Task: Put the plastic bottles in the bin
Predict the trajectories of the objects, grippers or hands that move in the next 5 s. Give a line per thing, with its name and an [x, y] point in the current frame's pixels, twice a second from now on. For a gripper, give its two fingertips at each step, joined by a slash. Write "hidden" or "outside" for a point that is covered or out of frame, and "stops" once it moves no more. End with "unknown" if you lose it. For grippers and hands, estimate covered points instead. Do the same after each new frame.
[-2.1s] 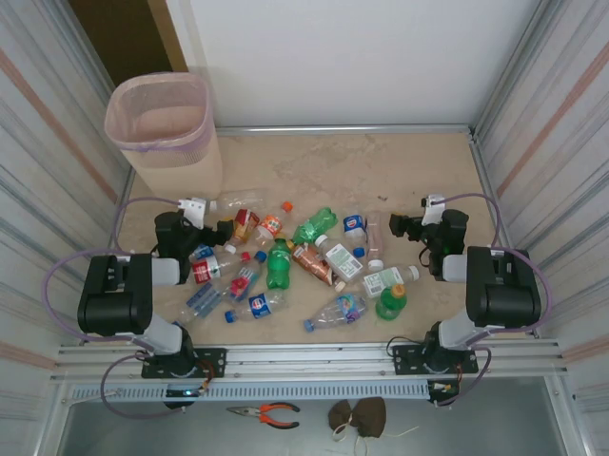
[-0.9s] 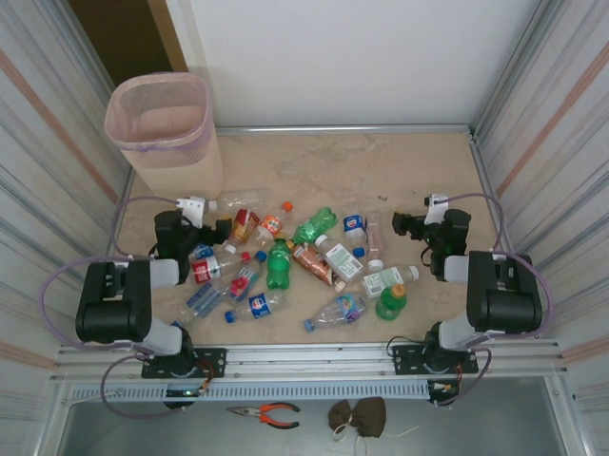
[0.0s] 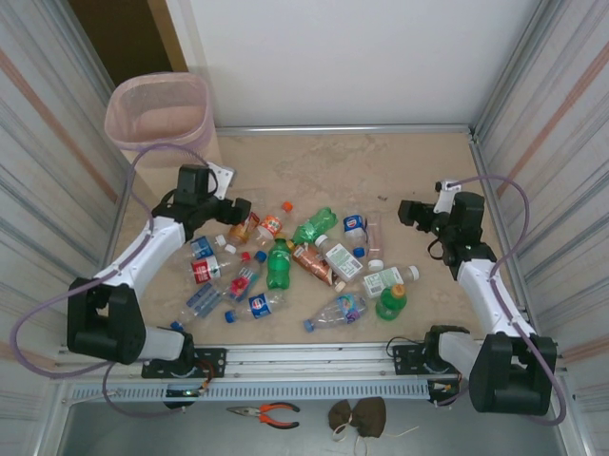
red and gold label bottle: [242, 229] [242, 229] [242, 229] [242, 230] [242, 230] [241, 215] [221, 162] [175, 81] [176, 90] hidden hidden
robot's left gripper: [219, 197]/[246, 206] [228, 216]/[250, 225] [232, 222]/[252, 230] [234, 224]/[253, 231] [235, 225]/[253, 232] [237, 220]/[253, 226] [218, 152]/[235, 158] [158, 72]/[178, 72] [171, 95]/[188, 92] [178, 129]/[195, 126] [171, 130]/[194, 127]
robot's right gripper: [404, 203]/[432, 205] [398, 210]/[425, 212] [393, 213]/[419, 213] [392, 214]/[419, 213] [392, 213]/[420, 212] [394, 211]/[422, 209] stops

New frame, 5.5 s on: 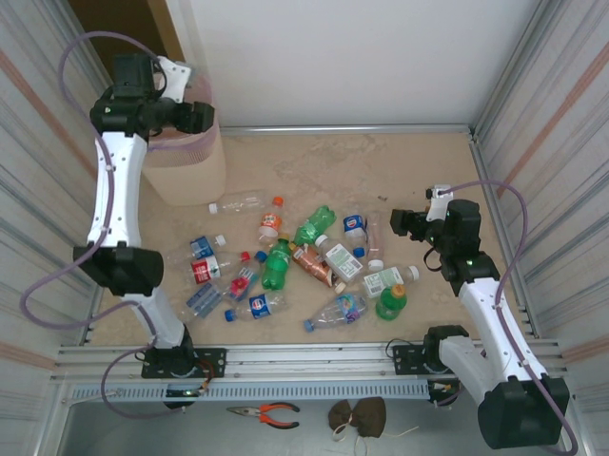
clear unlabelled bottle: [240, 203] [240, 203] [240, 203] [240, 203] [240, 204] [240, 207] [230, 175] [208, 126] [174, 89] hidden hidden
robot's left gripper: [186, 107]/[210, 114] [250, 141]/[263, 162] [257, 179]/[265, 200] [252, 195]/[259, 215] [252, 199]/[259, 218] [255, 200]/[261, 215] [258, 162]/[267, 179] [221, 105]/[238, 121] [156, 61]/[180, 66] [161, 88]/[181, 87] [171, 119]/[191, 115]

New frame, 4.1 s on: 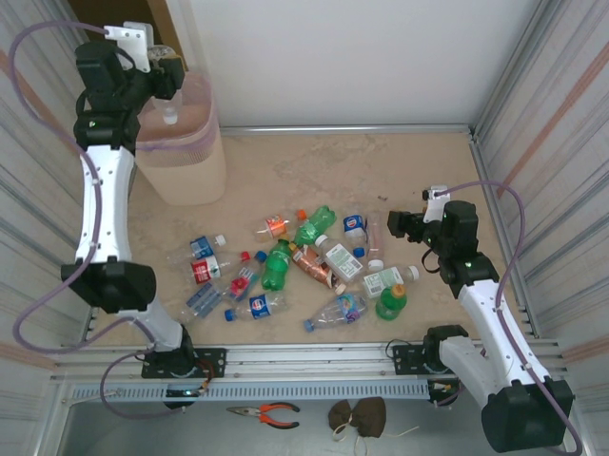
purple label bottle: [374, 240] [374, 240] [374, 240] [374, 240] [374, 240] [374, 240] [374, 240] [377, 227] [372, 199] [353, 185] [346, 181]
robot's left gripper: [153, 57]/[176, 60] [163, 98]/[183, 96] [171, 122]/[192, 118] [168, 120]/[192, 116] [153, 93]/[180, 90] [158, 120]/[185, 119] [175, 153]/[199, 153] [207, 161]/[228, 164] [271, 165]/[288, 175] [323, 186]/[340, 200] [334, 183]/[352, 196]
robot's right gripper: [394, 211]/[422, 209] [395, 211]/[424, 209] [393, 216]/[422, 215] [389, 216]/[414, 219] [372, 218]/[393, 220] [363, 221]/[380, 222] [365, 221]/[377, 222] [371, 211]/[383, 212] [370, 174]/[382, 176] [352, 157]/[364, 159] [347, 156]/[360, 158]

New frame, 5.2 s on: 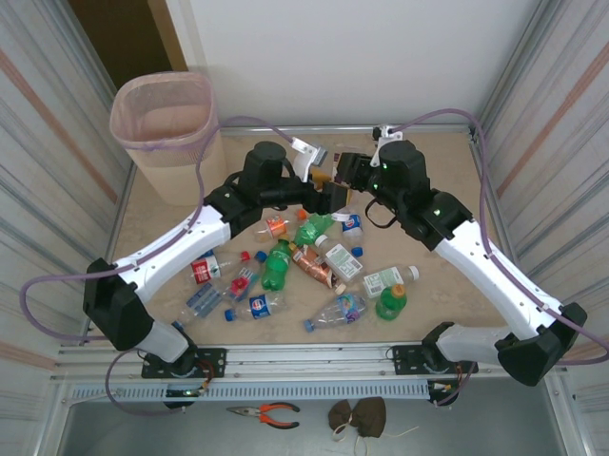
purple label bottle: [345, 180] [343, 180] [342, 180] [326, 174] [261, 122] [174, 66] [166, 96] [162, 119] hidden hidden hidden
robot's left gripper: [332, 182]/[351, 194] [331, 183]/[350, 194] [334, 185]/[350, 195] [323, 183]/[338, 192] [257, 128]/[277, 135] [166, 76]/[192, 80] [147, 99]/[172, 101] [150, 134]/[173, 135] [150, 135]/[176, 134] [156, 131]/[182, 129] [169, 120]/[195, 119]
robot's right gripper: [344, 157]/[358, 159] [342, 158]/[356, 160] [341, 158]/[355, 160] [351, 151]/[378, 154] [399, 145]/[427, 152] [404, 150]/[433, 158] [406, 153]/[435, 161] [404, 158]/[433, 166] [398, 171]/[426, 177] [391, 213]/[415, 216] [391, 268]/[413, 269]

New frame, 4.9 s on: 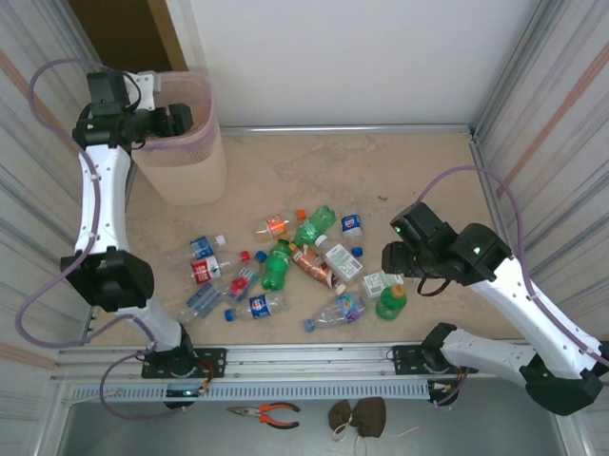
green bottle with yellow cap: [391, 302] [391, 302] [391, 302] [389, 295] [387, 287] [381, 278] [359, 264] [338, 250] [323, 238] [316, 226] [246, 159]
robot's left gripper: [163, 118]/[189, 116] [192, 134]/[217, 135] [198, 140]/[223, 142] [204, 144]/[228, 146] [217, 147]/[239, 151] [257, 162]/[273, 178] [308, 214]/[307, 253] [326, 230]/[326, 264] [327, 231]/[328, 254] [312, 216]/[317, 238] [233, 147]/[250, 158]
robot's right gripper: [390, 260]/[412, 261] [389, 287]/[409, 288] [389, 287]/[404, 288] [391, 290]/[405, 291] [393, 285]/[404, 286] [389, 266]/[399, 266] [363, 239]/[372, 240] [350, 231]/[358, 232] [350, 229]/[357, 231] [365, 221]/[382, 226] [379, 222]/[396, 228]

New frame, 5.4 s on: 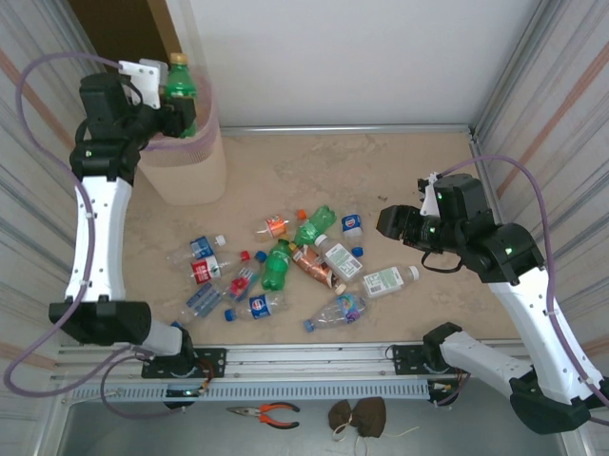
green bottle with yellow cap: [181, 99] [187, 95] [195, 114] hidden hidden hidden hidden hidden hidden hidden hidden
white and green label bottle: [388, 280] [388, 280] [388, 280] [388, 280] [388, 280] [388, 280] [388, 280] [388, 280] [389, 280] [394, 275] [403, 256]
robot's left gripper: [172, 98]/[192, 102] [178, 96]/[195, 96] [188, 124]/[205, 121] [191, 141]/[212, 137] [187, 128]/[208, 125] [179, 103]/[202, 101] [197, 119]/[218, 122] [239, 147]/[258, 158] [241, 159]/[261, 171] [239, 163]/[260, 175] [248, 163]/[266, 178]
robot's right gripper: [380, 221]/[397, 227] [380, 221]/[397, 227] [380, 221]/[397, 227] [380, 222]/[397, 228] [380, 229]/[402, 239] [402, 240]/[423, 260] [417, 257]/[430, 280] [411, 261]/[418, 284] [407, 269]/[412, 284] [416, 267]/[420, 280] [420, 222]/[428, 231]

